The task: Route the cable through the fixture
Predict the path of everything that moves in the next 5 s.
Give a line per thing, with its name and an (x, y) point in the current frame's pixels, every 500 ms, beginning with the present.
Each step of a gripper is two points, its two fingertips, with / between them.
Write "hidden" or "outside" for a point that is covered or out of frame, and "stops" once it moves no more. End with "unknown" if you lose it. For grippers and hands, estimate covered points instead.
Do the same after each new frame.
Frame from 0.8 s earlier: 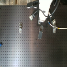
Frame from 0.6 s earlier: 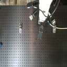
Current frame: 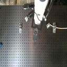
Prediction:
white cable with colored tape marks: (46, 21) (47, 21) (47, 21) (47, 20) (46, 19) (46, 18) (45, 18) (45, 19) (45, 19) stops
robot's right gripper: (39, 15)/(39, 14) (40, 17)/(40, 16) (39, 17)/(39, 17) (38, 20)/(38, 20) (38, 18)/(38, 17) (37, 18)/(37, 17) (37, 18)/(37, 17) (36, 17)/(37, 17) (36, 17)/(37, 17) stops

